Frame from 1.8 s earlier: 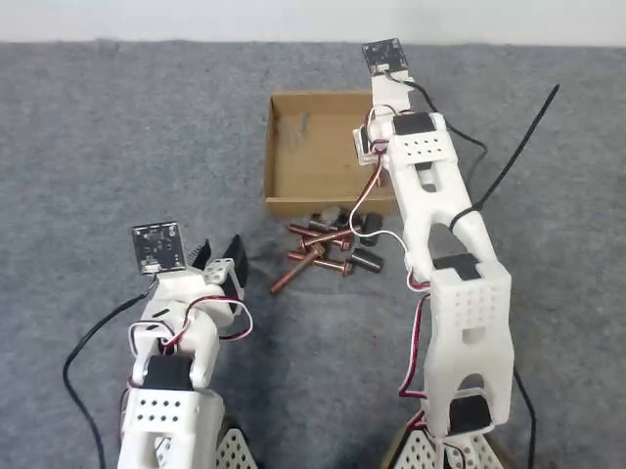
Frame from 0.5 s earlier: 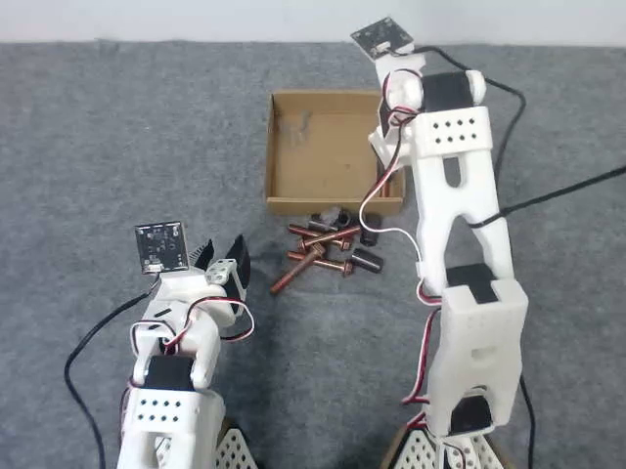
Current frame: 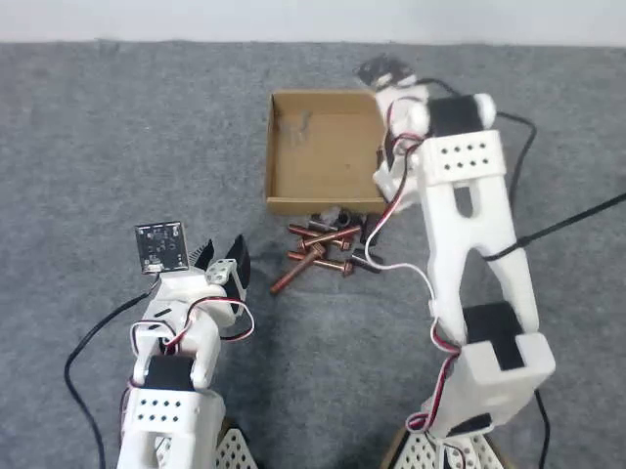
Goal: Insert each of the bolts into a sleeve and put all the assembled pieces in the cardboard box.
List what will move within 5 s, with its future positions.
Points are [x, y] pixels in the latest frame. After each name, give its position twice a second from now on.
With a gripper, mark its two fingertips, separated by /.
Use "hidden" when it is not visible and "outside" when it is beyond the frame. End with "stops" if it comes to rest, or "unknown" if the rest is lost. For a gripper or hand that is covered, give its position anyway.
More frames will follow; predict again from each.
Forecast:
dark metal sleeve: [367, 260] [367, 260] hidden hidden hidden hidden hidden hidden [368, 256] [372, 250] [374, 249]
right gripper: [385, 190]/[407, 179] [364, 237]/[383, 224] [336, 260]/[355, 244] [341, 258]/[360, 242] [355, 264]/[372, 246] [357, 265]/[371, 245] [362, 268]/[370, 245] [365, 267]/[372, 244] [365, 266]/[373, 244] [372, 258]/[381, 236] [389, 257]/[402, 238]

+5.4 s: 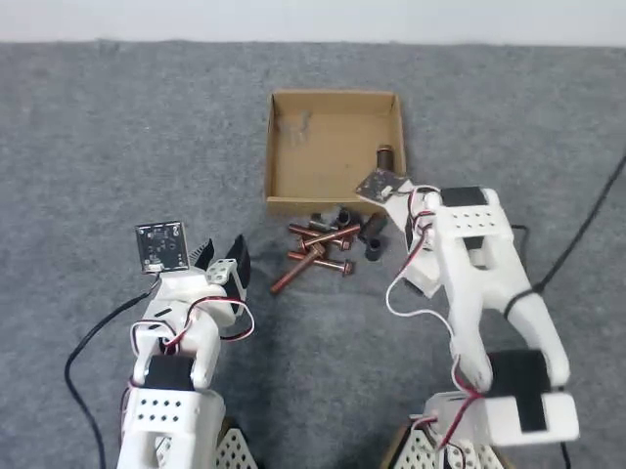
right gripper: [405, 276]/[424, 260] [377, 262]/[396, 247] [365, 255]/[384, 242] [370, 255]/[387, 244] [394, 262]/[411, 253] [418, 268]/[436, 262] [438, 276]/[455, 271] [439, 286]/[457, 280] [441, 287]/[459, 282] [445, 290]/[462, 285] [444, 291]/[462, 286]

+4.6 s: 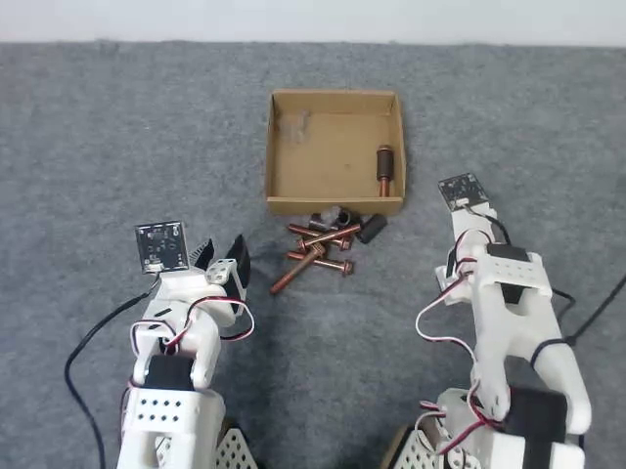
left gripper: [210, 239]/[241, 234] [210, 239]/[241, 234] [210, 239]/[241, 234] [210, 239]/[241, 234] [217, 248]/[247, 246] [239, 262]/[271, 271] [247, 267]/[277, 280] [259, 269]/[286, 281] [280, 270]/[303, 285] [290, 267]/[312, 283] [295, 259]/[315, 274]
right gripper: [445, 287]/[463, 282] [444, 292]/[462, 287] [447, 288]/[465, 283] [457, 287]/[474, 285] [483, 313]/[501, 314] stops

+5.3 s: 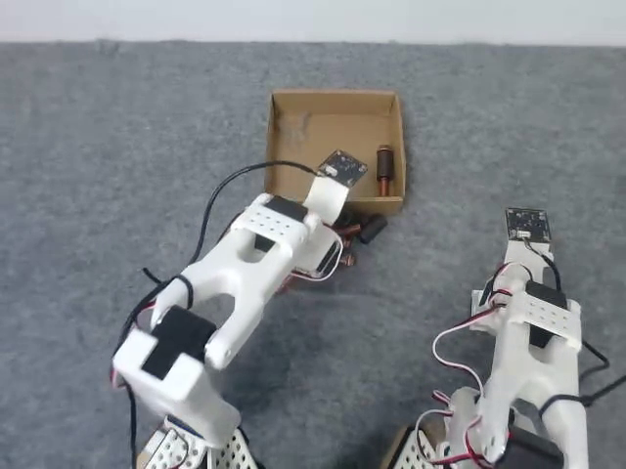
dark metal sleeve: hidden hidden hidden hidden hidden hidden hidden hidden [412, 131] [384, 134] [342, 173]
copper bolt: [302, 269] [285, 273] [269, 276] [260, 274] [251, 273] [245, 273] [241, 280] [238, 286] stops
copper bolt: [323, 259] [319, 269] [317, 278] stops
left gripper: [301, 253]/[319, 267] [286, 256]/[300, 266] [270, 258]/[283, 264] [258, 256]/[271, 260] [246, 255]/[259, 256] [238, 255]/[251, 256] [236, 262]/[249, 263] [234, 268]/[246, 269] stops
right gripper: [484, 313]/[502, 314] [484, 313]/[502, 314] [484, 313]/[502, 314] [484, 313]/[502, 314] [484, 313]/[502, 314] [484, 313]/[502, 314] [472, 290]/[489, 289] [442, 214]/[460, 211] [412, 148]/[432, 144] [373, 134]/[395, 132] [331, 174]/[353, 170]

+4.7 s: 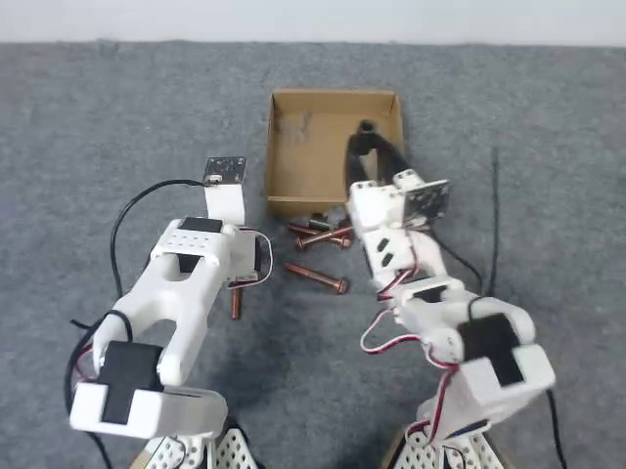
dark metal sleeve: [366, 137] [327, 197] [334, 234] [334, 234] [334, 234] [334, 234] [334, 234] [334, 234] hidden hidden hidden
copper bolt: [238, 287] [238, 287] [238, 287] [222, 214] [208, 145] [239, 135] [302, 178] [318, 179] [328, 177] [336, 177] [337, 189]
left gripper: [233, 270]/[246, 271] [233, 270]/[246, 271] [233, 270]/[246, 271] [214, 202]/[228, 202] [199, 137]/[215, 136] [230, 130]/[249, 128] [292, 173]/[311, 175] [309, 172]/[328, 175] [318, 169]/[337, 173] [326, 169]/[345, 173] [329, 181]/[346, 185]
right gripper: [354, 137]/[377, 135] [316, 198]/[337, 193] [323, 234]/[344, 229] stops

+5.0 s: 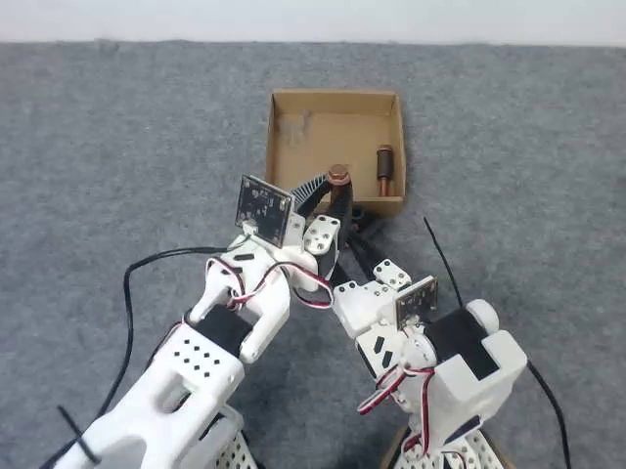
dark metal sleeve: hidden hidden hidden [332, 232] [332, 232] [335, 231] [338, 231] [340, 232] [343, 233] [358, 188] [344, 122]
copper bolt: [337, 189] [335, 217] [333, 221] [332, 222] [333, 227] [335, 226] [338, 226] [341, 227] [344, 228] [358, 187] [347, 123]
left gripper: [329, 181]/[346, 185] [326, 210]/[342, 214] [324, 214]/[341, 218] [322, 212]/[364, 223] [316, 207]/[357, 220] [303, 204]/[345, 217] [273, 207]/[314, 218] [220, 223]/[257, 225] [167, 238]/[200, 232] [178, 250]/[188, 249] [180, 254]/[185, 254]
right gripper: [323, 234]/[344, 229] [322, 235]/[343, 230] [320, 236]/[341, 231] [321, 236]/[342, 231] [321, 236]/[343, 230] [324, 234]/[346, 229] [327, 233]/[348, 228] [330, 233]/[351, 227] [333, 233]/[354, 227] [347, 186]/[370, 181] [332, 123]/[355, 116]

